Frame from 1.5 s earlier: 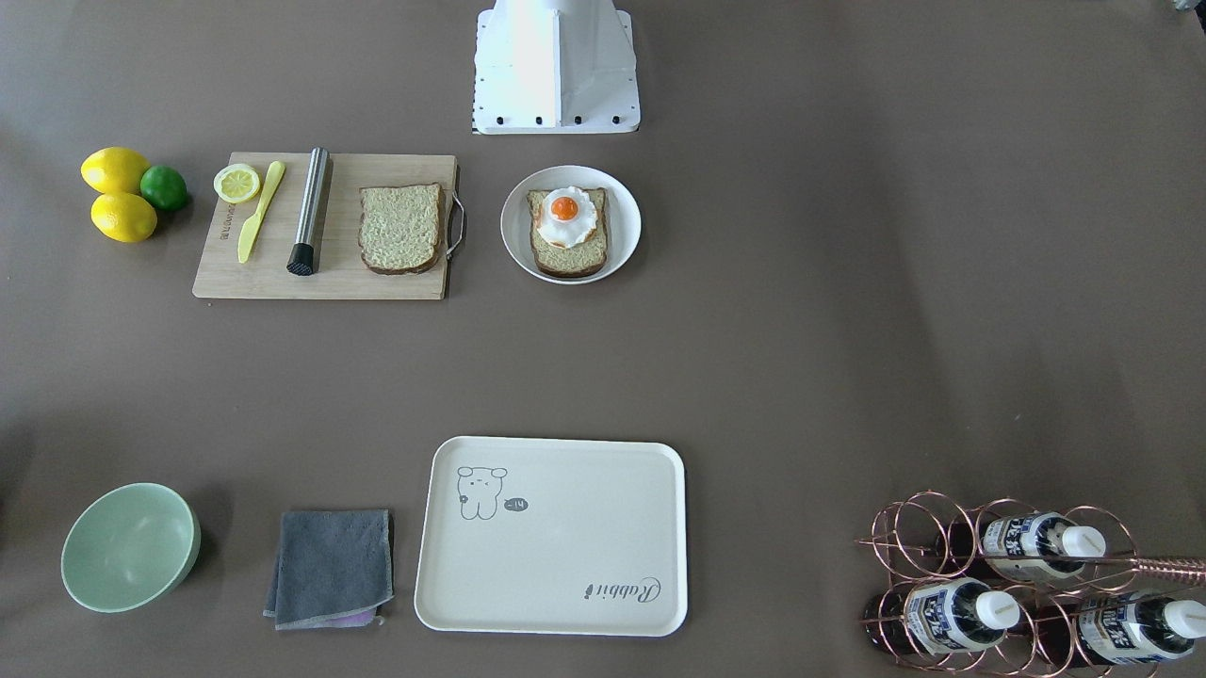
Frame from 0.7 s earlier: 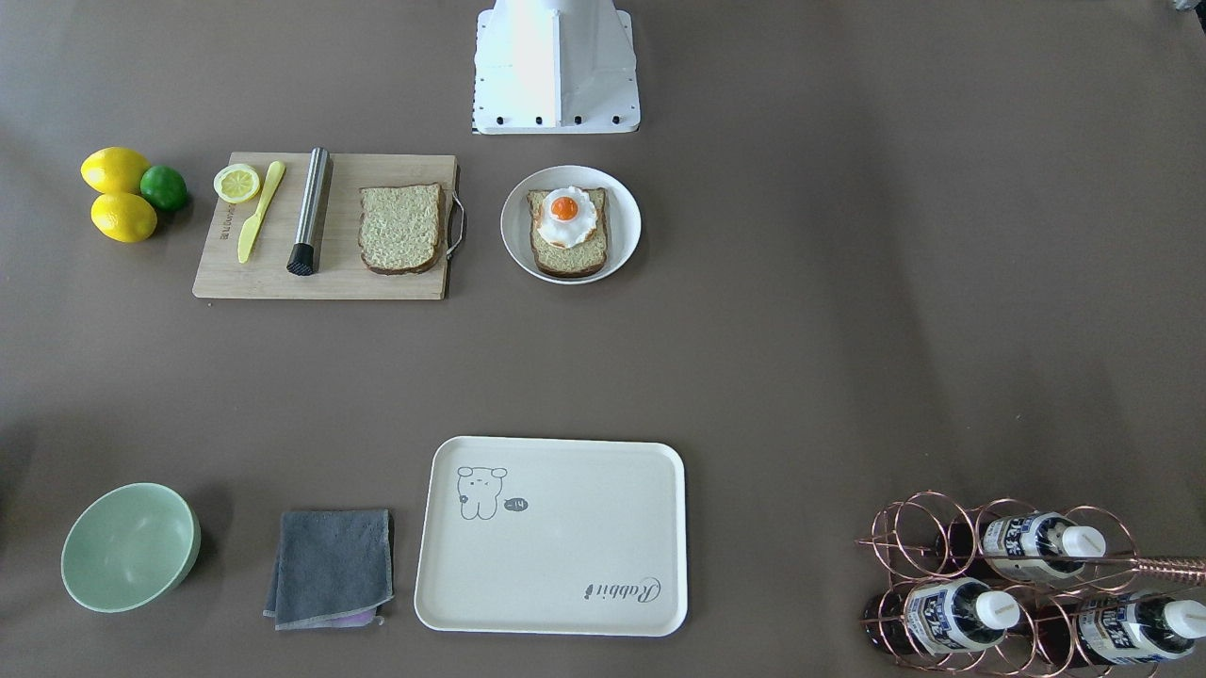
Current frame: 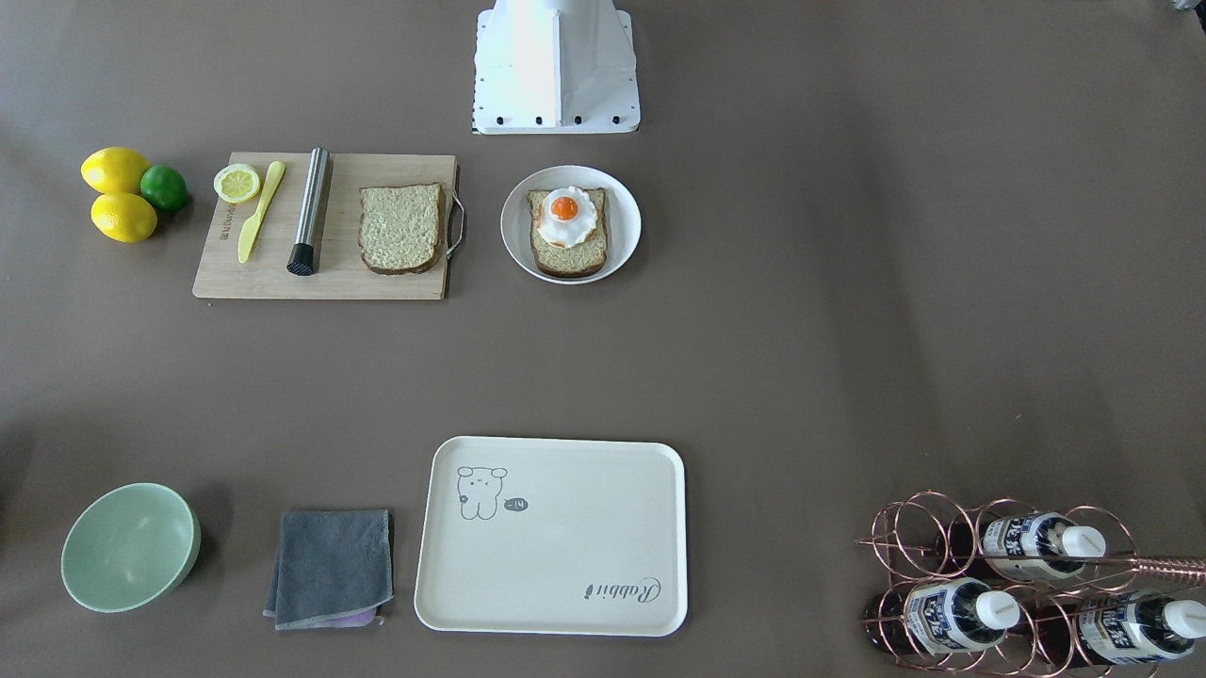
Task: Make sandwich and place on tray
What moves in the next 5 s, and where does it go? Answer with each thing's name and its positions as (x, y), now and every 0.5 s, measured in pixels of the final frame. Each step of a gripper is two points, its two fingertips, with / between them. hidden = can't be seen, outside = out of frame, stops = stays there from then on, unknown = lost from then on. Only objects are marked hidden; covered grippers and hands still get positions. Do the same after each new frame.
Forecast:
robot's left gripper: outside outside outside outside (1156, 290)/(1080, 260) (986, 291)/(921, 265) (852, 287)/(789, 267) (821, 287)/(760, 269) stops
robot's right gripper: outside outside outside outside outside (174, 288)/(102, 301) (332, 249)/(266, 256) (376, 232)/(318, 243) (375, 232)/(320, 241) (382, 231)/(334, 238) (387, 228)/(343, 234)

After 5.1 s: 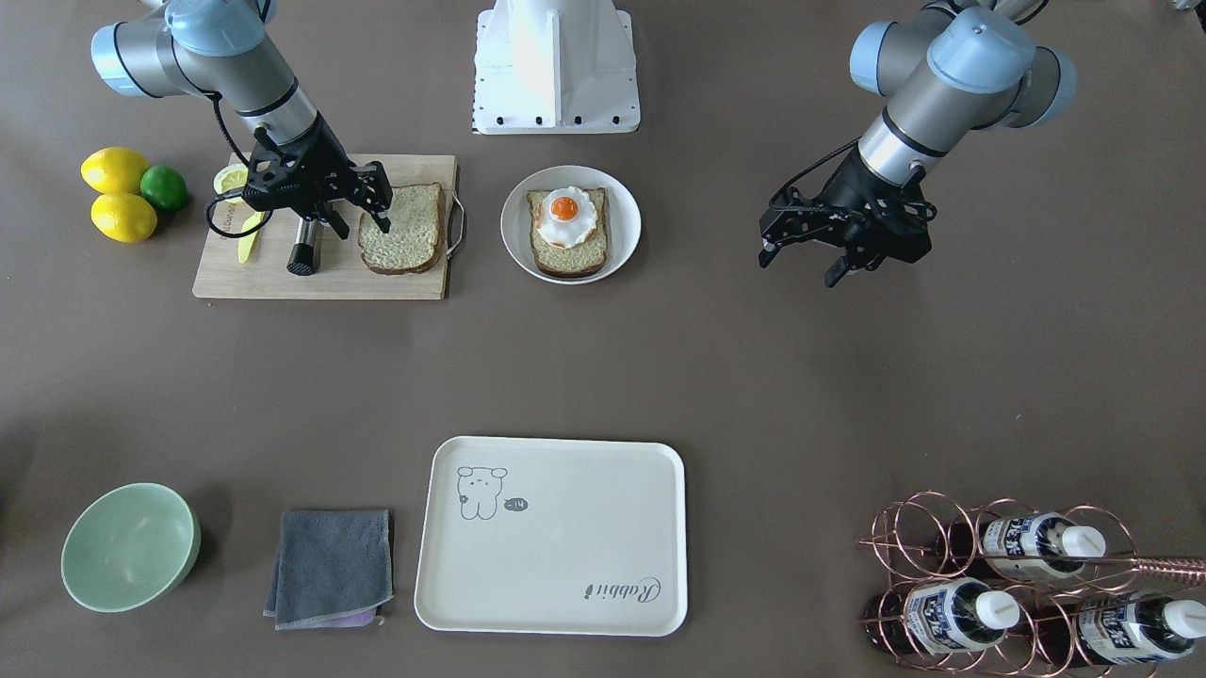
plain bread slice: (401, 228) (405, 227) (414, 224) (454, 212) (494, 200) (531, 191) (553, 195) (575, 200) (573, 206) (572, 212) (571, 217)
robot's right gripper: (387, 228)/(346, 234) (385, 229)/(356, 234) (390, 228)/(371, 230) (393, 208)/(391, 208) (429, 196)/(427, 197) (505, 183)/(503, 183) (535, 186)/(533, 187) (544, 191)/(542, 192) (545, 197)/(543, 198) (540, 208)/(538, 209) (547, 208)/(523, 215)

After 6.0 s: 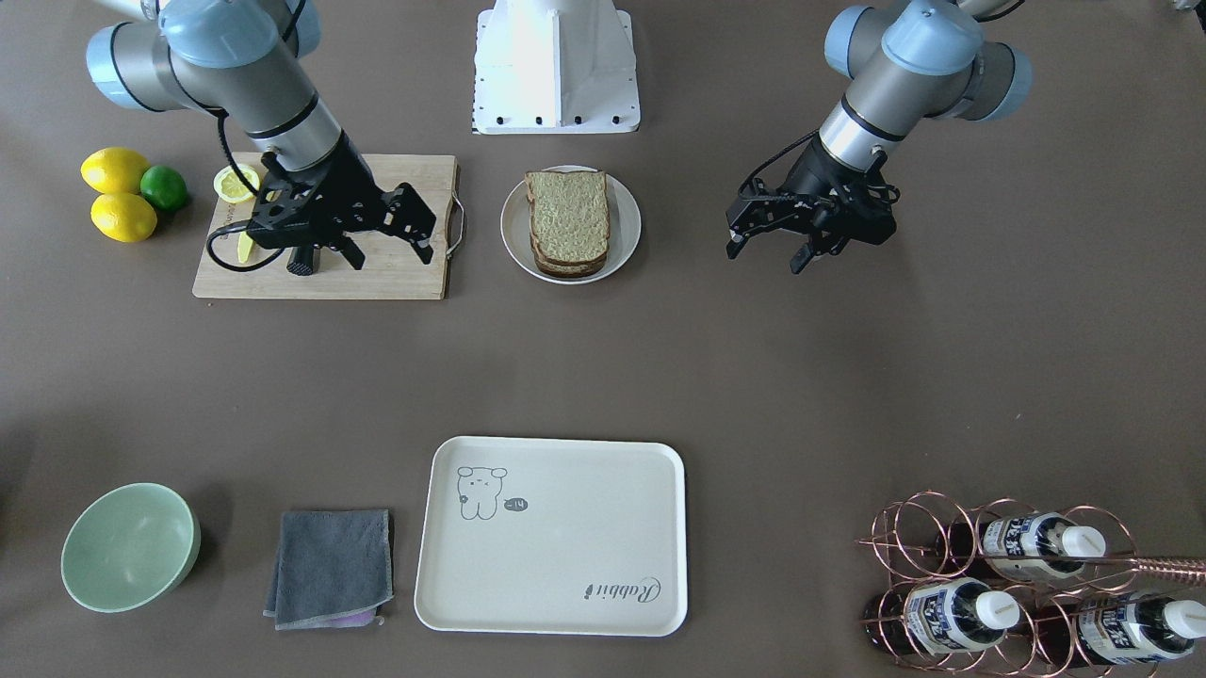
plain bread slice: (569, 218) (569, 218) (569, 218) (569, 218) (569, 218) (569, 218) (569, 218) (570, 216) (574, 213) (583, 243) (572, 327)
round white plate: (571, 224) (571, 224) (571, 224) (571, 224) (571, 224) (571, 224) (571, 224) (571, 223) (574, 223) (583, 252) (575, 333)
brown-crusted bread slice: (569, 232) (569, 232) (569, 232) (569, 232) (569, 232) (569, 232) (569, 232) (569, 230) (572, 229) (581, 257) (572, 340)
robot's left gripper: (787, 276)/(727, 262) (726, 250)/(669, 236) (683, 228)/(627, 213) (681, 224)/(626, 210) (655, 220)/(608, 207) (637, 228)/(619, 223) (642, 234)/(624, 229) (638, 234)/(624, 230) (633, 235)/(632, 235) (653, 257)/(651, 257) (667, 333)/(666, 332)
robot's right gripper: (430, 258)/(368, 264) (224, 281)/(152, 287) outside outside outside stops

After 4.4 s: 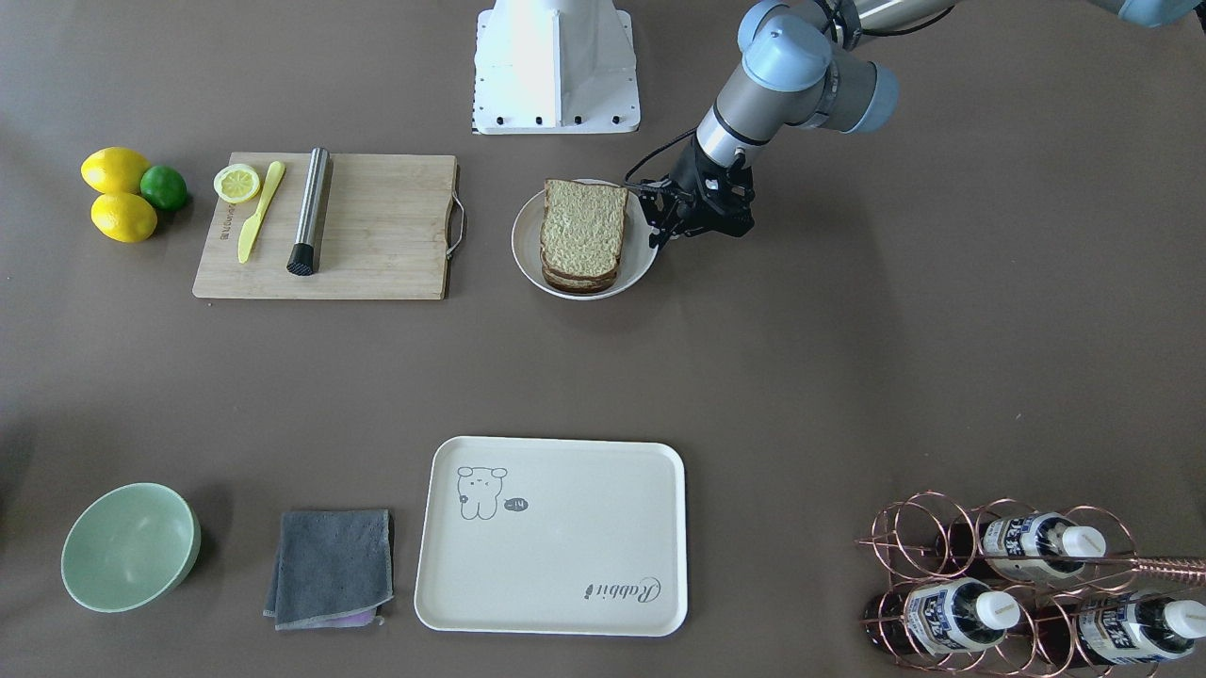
plain bread slice: (584, 230) (574, 314) (563, 398) (552, 473) (541, 526) (543, 538) stops
round white plate: (584, 239) (576, 321) (569, 402) (560, 475) (549, 530) (550, 540) stops
brown-crusted bread slice: (582, 245) (573, 327) (564, 409) (554, 482) (543, 536) (544, 545) stops
robot's left gripper: (649, 252)/(648, 251) (664, 319)/(663, 319) (661, 402)/(659, 402) (636, 476)/(634, 476) (628, 522)/(627, 522) (631, 534)/(630, 534) (646, 535)/(603, 534) (743, 492)/(674, 488) (859, 371)/(795, 362) (1100, 300)/(1031, 282) outside

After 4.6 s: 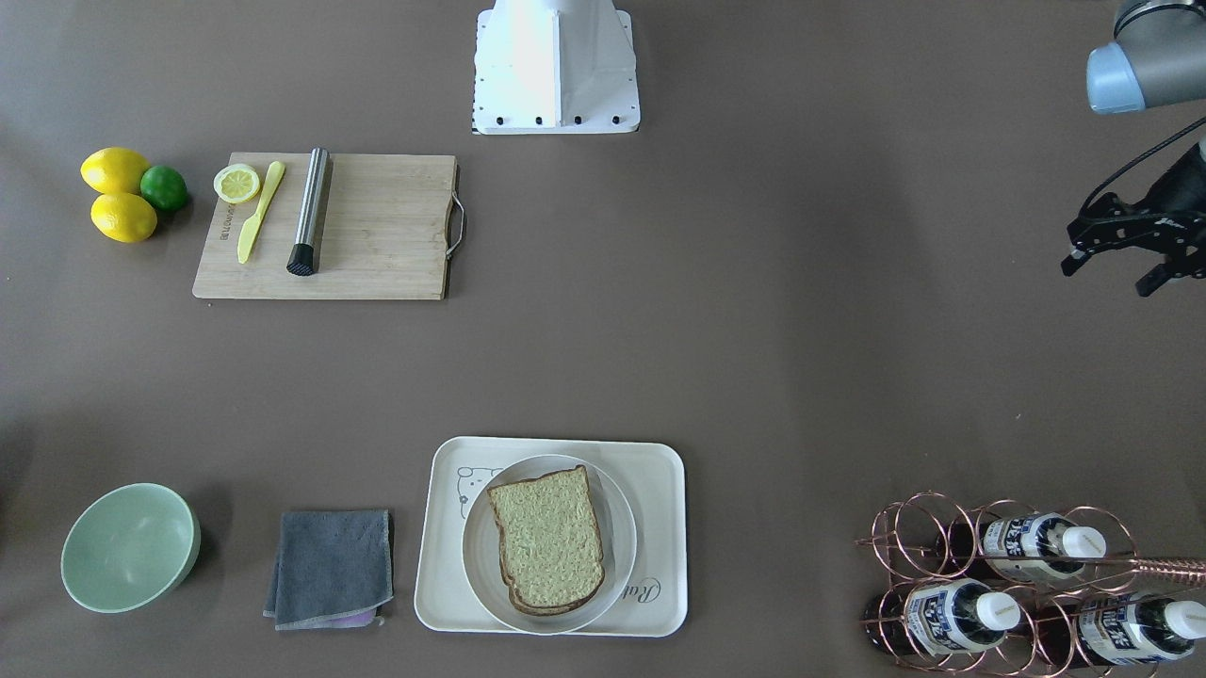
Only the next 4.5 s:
robot's left gripper: (1127, 295)/(1056, 276) outside outside stops

